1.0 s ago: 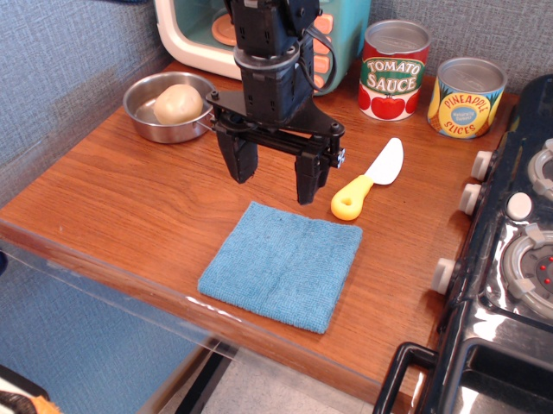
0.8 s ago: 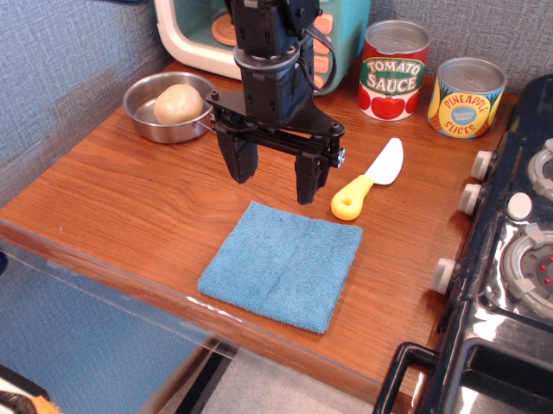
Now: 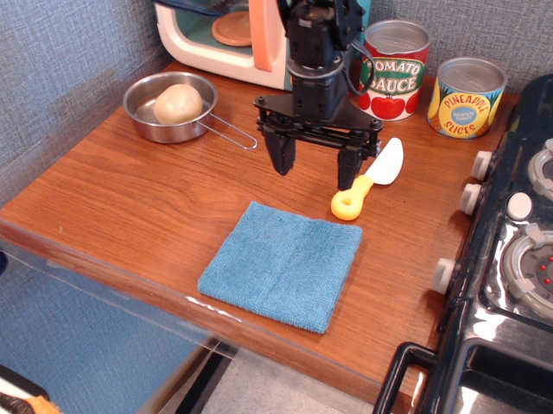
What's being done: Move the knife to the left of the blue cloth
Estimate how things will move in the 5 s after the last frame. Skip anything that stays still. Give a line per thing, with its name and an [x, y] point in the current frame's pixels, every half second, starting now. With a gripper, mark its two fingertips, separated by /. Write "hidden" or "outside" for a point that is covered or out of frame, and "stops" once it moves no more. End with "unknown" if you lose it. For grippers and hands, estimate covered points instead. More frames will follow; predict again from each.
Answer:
toy knife with yellow handle: [369, 179] [369, 179] [369, 179] [373, 161] [343, 124] [281, 121] [235, 151] [189, 182] [161, 200] stops
black robot gripper: [283, 174]/[345, 190] [311, 190]/[371, 207] [334, 194]/[379, 211] [346, 179]/[378, 190] [315, 141]/[346, 153] [249, 139]/[281, 152] [201, 169]/[234, 181] [153, 198]/[187, 210] [118, 215]/[164, 230] [134, 180]/[187, 195] [156, 163]/[211, 179]

